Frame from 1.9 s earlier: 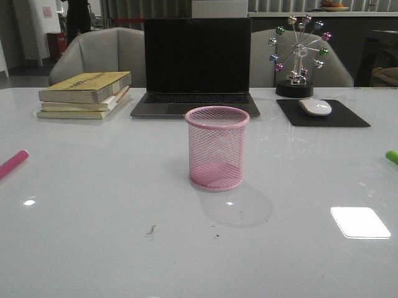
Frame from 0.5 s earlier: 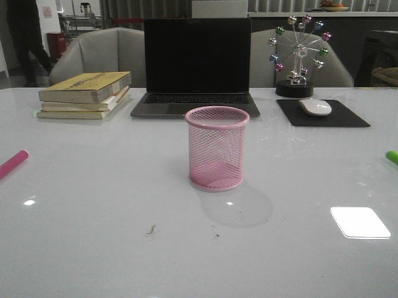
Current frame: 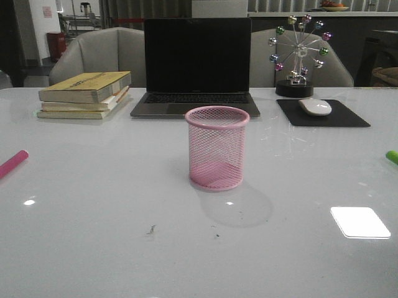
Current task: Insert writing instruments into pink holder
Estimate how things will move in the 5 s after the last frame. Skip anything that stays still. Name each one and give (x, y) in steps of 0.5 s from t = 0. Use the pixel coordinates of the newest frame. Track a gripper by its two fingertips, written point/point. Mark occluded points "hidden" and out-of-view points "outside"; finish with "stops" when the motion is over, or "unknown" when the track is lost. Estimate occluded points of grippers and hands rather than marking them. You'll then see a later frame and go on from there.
green marker: (394, 158) (394, 158) (394, 158) (394, 158) (394, 158) (391, 153) (370, 122) (349, 91) (317, 83) (270, 106) (222, 130)
right gripper: outside outside outside (394, 153)/(397, 153) (390, 156)/(397, 156) (380, 152)/(392, 152) (350, 105)/(363, 105) (321, 58)/(333, 57) (283, 35)/(298, 36) (234, 46)/(255, 50) (185, 56)/(212, 64)

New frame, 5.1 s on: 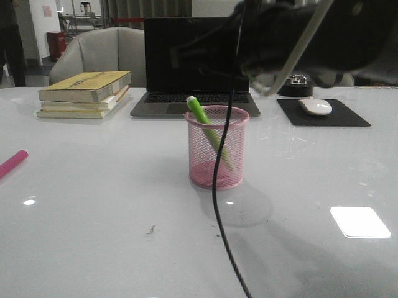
pink marker: (10, 166) (10, 166) (10, 166) (10, 166) (10, 166) (10, 166) (10, 166) (9, 166) (7, 166) (4, 137) (2, 35)
left gripper: outside outside outside outside outside outside (30, 151)/(0, 143) (34, 162)/(1, 154) (27, 167)/(5, 162) (19, 138)/(7, 134) (13, 34)/(2, 30)

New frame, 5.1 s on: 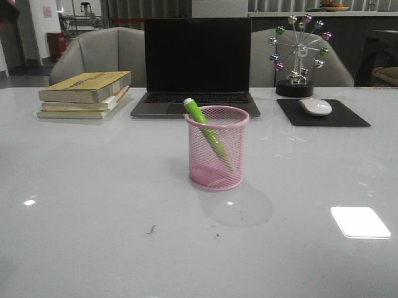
pink marker: (1, 22) (121, 20) (184, 59) (233, 107) (220, 132) stops
left gripper: (12, 21)/(1, 17) outside outside (273, 79)/(256, 67) (279, 66)/(257, 47) outside outside outside outside outside outside

